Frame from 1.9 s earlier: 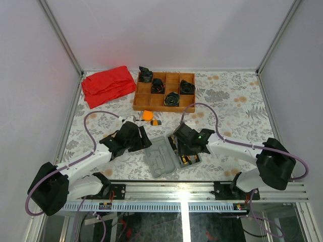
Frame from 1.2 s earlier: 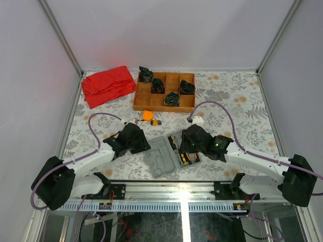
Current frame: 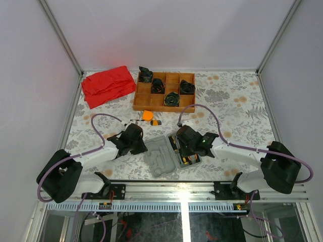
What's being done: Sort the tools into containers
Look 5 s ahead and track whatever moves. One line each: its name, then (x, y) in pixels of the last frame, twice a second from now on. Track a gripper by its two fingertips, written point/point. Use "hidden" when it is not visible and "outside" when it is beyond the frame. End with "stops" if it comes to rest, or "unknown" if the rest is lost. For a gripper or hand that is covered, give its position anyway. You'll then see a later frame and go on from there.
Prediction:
robot's right gripper: (181, 152)/(184, 152) (181, 152)/(183, 151) (180, 152)/(182, 151) (179, 153)/(181, 152) (179, 154)/(181, 153) (179, 154)/(181, 154) (179, 155)/(180, 154) (179, 154)/(181, 154) (177, 152)/(181, 150) (176, 147)/(178, 146) (179, 149)/(180, 148)

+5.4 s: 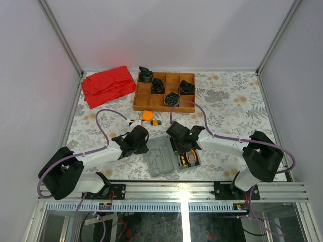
robot's right gripper: (180, 151)/(182, 150) (180, 152)/(181, 152) (181, 154)/(181, 154) (181, 155)/(182, 154) (178, 150)/(181, 149) (190, 147)/(197, 146) (187, 143)/(193, 142) (177, 139)/(180, 139) (176, 139)/(178, 139) stops

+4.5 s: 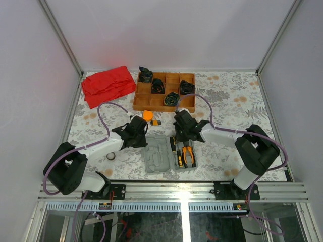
robot's right gripper: (176, 139)/(177, 139) (177, 137)/(177, 137) (176, 139)/(177, 138) (178, 136)/(183, 135) (182, 134)/(198, 132) (179, 146)/(188, 143) (179, 152)/(182, 151) (178, 152)/(181, 152) stops

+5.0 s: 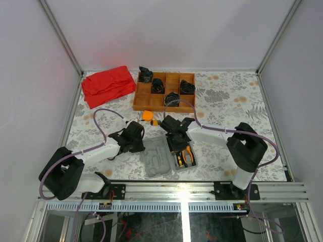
robot's left gripper: (143, 149)/(144, 149) (144, 149)/(145, 149) (143, 148)/(144, 147) (142, 143)/(143, 143) (142, 138)/(143, 138) (141, 136)/(146, 135) (145, 134)/(152, 133) (145, 141)/(151, 141) (148, 141)/(154, 140) (163, 147)/(170, 148) (172, 151)/(179, 152)
robot's right gripper: (178, 154)/(179, 153) (178, 155)/(179, 155) (177, 155)/(179, 155) (173, 154)/(176, 154) (171, 154)/(179, 153) (187, 137)/(195, 136) (190, 133)/(195, 132) (188, 133)/(191, 133) (193, 141)/(197, 141) (196, 134)/(200, 134) (194, 139)/(199, 139)

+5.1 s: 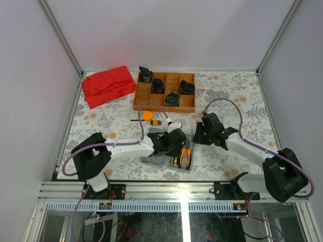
robot's left gripper: (173, 151)/(179, 152) (176, 152)/(178, 152) (175, 153)/(177, 153) (177, 154)/(179, 155) (179, 156)/(180, 157) (178, 156)/(179, 157) (173, 153)/(175, 153) (174, 155)/(177, 155) (176, 156)/(180, 157) (176, 160)/(180, 161) (178, 161)/(180, 161)
robot's right gripper: (193, 140)/(199, 141) (192, 141)/(194, 142) (192, 141)/(193, 141) (193, 142)/(195, 142) (192, 141)/(194, 142) (193, 142)/(195, 143) (195, 145)/(197, 145) (194, 143)/(198, 144) (194, 139)/(198, 140) (192, 134)/(196, 135) (183, 138)/(186, 139)

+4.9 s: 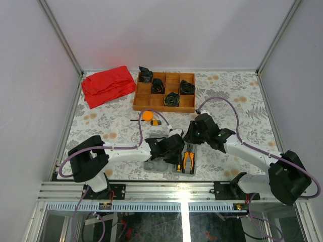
robot's left gripper: (177, 161)/(180, 161) (178, 161)/(180, 161) (178, 161)/(180, 161) (178, 161)/(180, 161) (178, 160)/(181, 160) (178, 160)/(180, 160) (177, 159)/(179, 159) (177, 161)/(179, 161) (179, 160)/(181, 160) (177, 159)/(179, 159) (169, 162)/(175, 162)
robot's right gripper: (184, 139)/(187, 139) (183, 142)/(184, 142) (182, 144)/(182, 144) (181, 144)/(181, 144) (180, 143)/(180, 143) (180, 144)/(180, 144) (180, 145)/(180, 145) stops

